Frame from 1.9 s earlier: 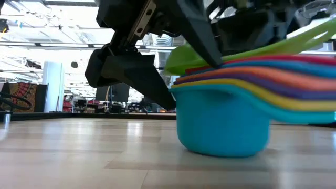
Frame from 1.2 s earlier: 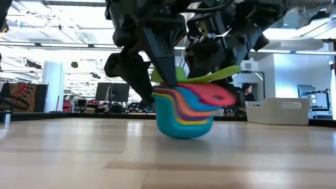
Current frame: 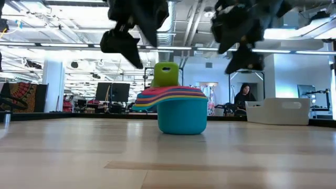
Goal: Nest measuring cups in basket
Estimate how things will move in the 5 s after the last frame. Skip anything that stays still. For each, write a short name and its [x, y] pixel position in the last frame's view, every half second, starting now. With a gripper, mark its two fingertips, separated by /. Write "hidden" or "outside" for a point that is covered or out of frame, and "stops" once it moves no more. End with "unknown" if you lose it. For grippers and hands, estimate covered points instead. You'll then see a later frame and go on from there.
green measuring cup: [166, 79] [166, 79] [166, 79] [166, 79] [163, 76] [168, 57] [172, 32] hidden hidden hidden hidden
stack of multicoloured measuring cups: [177, 109] [177, 109] [177, 109] [177, 109] [180, 108] [312, 100] [331, 97] stops
robot's left gripper: [145, 63]/[159, 44] [147, 56]/[171, 31] [128, 39]/[132, 21] [99, 38]/[102, 23] [91, 42]/[93, 28] [94, 49]/[98, 38] [106, 43]/[113, 34] outside outside outside outside
robot's right gripper: [219, 52]/[227, 73] [238, 32]/[246, 56] [220, 49]/[206, 54] [172, 74]/[164, 66] [167, 80]/[165, 76] [164, 35]/[164, 35] [174, 7]/[174, 7] outside outside outside outside

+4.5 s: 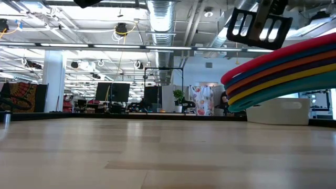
green measuring cup: hidden hidden hidden hidden [297, 11] [307, 45] [307, 45] [307, 45] [286, 55] [260, 68] [203, 79]
stack of multicoloured measuring cups: [331, 97] [331, 97] [331, 97] [331, 97] [331, 97] [331, 97] [331, 97] [331, 97] [304, 102] [270, 108] [211, 108]
robot's left gripper: outside outside outside outside [142, 3]/outside [145, 13]/[149, 2] [129, 28]/[131, 19] [126, 33]/[126, 25] [116, 43]/[114, 37] [107, 49]/[105, 44] [95, 54]/[94, 50]
robot's right gripper: outside outside outside outside outside/[287, 8] outside/[290, 4] outside outside outside outside [275, 107]/[274, 107]

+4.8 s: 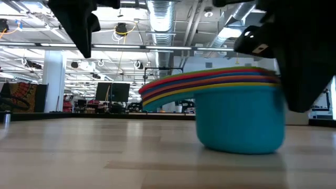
green measuring cup: [220, 77] [176, 82] [160, 82] [161, 81] [162, 81] [162, 81] [161, 81] [157, 80] stops
stack of multicoloured measuring cups: [228, 108] [184, 107] [168, 107] [167, 107] [167, 107] [167, 107] [166, 107] [161, 106] stops
robot's left gripper: [97, 53]/[95, 49] [93, 54]/[92, 49] [83, 52]/[84, 46] [84, 36]/[86, 30] [95, 26]/[98, 21] [95, 26]/[98, 21] [94, 26]/[96, 21] [94, 26]/[96, 21] [94, 26]/[96, 21] [109, 51]/[110, 40] [116, 126]/[118, 118]
robot's right gripper: [304, 105]/[301, 105] [243, 107]/[241, 107] [213, 107]/[212, 107] [204, 91]/[204, 91] [216, 68]/[228, 85] [186, 69]/[213, 106] [179, 87]/[204, 120] [180, 83]/[201, 113] [179, 83]/[203, 111] [187, 50]/[209, 81] [218, 83]/[247, 109]

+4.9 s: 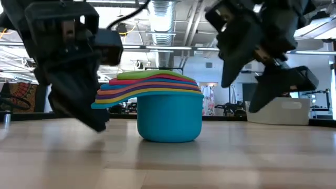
green measuring cup: [156, 79] [156, 79] [157, 79] [163, 81] [164, 81] [164, 81] [165, 81] [174, 77] [203, 60] [239, 45] [245, 57]
stack of multicoloured measuring cups: [160, 106] [160, 106] [165, 106] [171, 106] [173, 106] [173, 106] [173, 106] [182, 104] [208, 87] [241, 66] [247, 72]
robot's left gripper: [115, 119]/[117, 111] [130, 119]/[135, 111] [143, 114]/[149, 104] [146, 110]/[154, 100] [146, 110]/[153, 99] [145, 110]/[153, 100] [147, 110]/[155, 100] [147, 110]/[155, 100] [134, 98]/[140, 87] [140, 73]/[146, 64] [150, 82]/[158, 74]
robot's right gripper: [222, 81]/[250, 107] [205, 84]/[233, 109] [197, 82]/[223, 107] [201, 54]/[224, 83] [186, 74]/[215, 109] [184, 92]/[208, 117] [187, 95]/[205, 114] [190, 97]/[202, 110] [213, 82]/[223, 93] [250, 58]/[256, 65] [256, 65]/[261, 70]

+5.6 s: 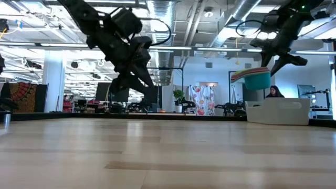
green measuring cup: [252, 72] [267, 78] [269, 88] [268, 90] [272, 89] [272, 94] [271, 101] stops
stack of multicoloured measuring cups: [254, 79] [269, 85] [272, 95] [271, 97] [275, 96] [275, 101] [274, 108] stops
white plastic basket: [278, 111] [278, 111] [278, 111] [276, 111] [278, 111] [276, 111] [272, 111] stops
robot's left gripper: [152, 89]/[156, 82] [148, 87]/[151, 82] [152, 82]/[154, 77] [150, 82]/[153, 77] [150, 82]/[153, 77] [149, 83]/[152, 78] [149, 84]/[152, 79] [150, 84]/[153, 79] [164, 53]/[166, 46] outside outside
robot's right gripper: [259, 73]/[266, 76] [277, 79]/[286, 80] [278, 87]/[287, 87] [278, 91]/[287, 92] [283, 86]/[291, 86] [277, 95]/[285, 95] [273, 103]/[284, 103] [266, 93]/[283, 94] [242, 55]/[254, 63] [238, 14]/[238, 22] outside

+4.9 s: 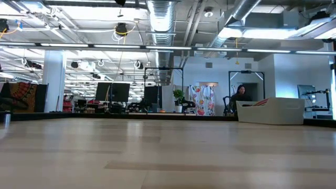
robot's left gripper: outside outside [120, 7]/[120, 7] [106, 20]/[106, 20] [100, 29]/[100, 29] [95, 35]/[95, 35] [92, 47]/[92, 47] stops
robot's right gripper: outside outside outside outside outside [277, 12]/[277, 12] [272, 33]/[272, 33] [269, 42]/[268, 42] [271, 42]/[271, 42] stops

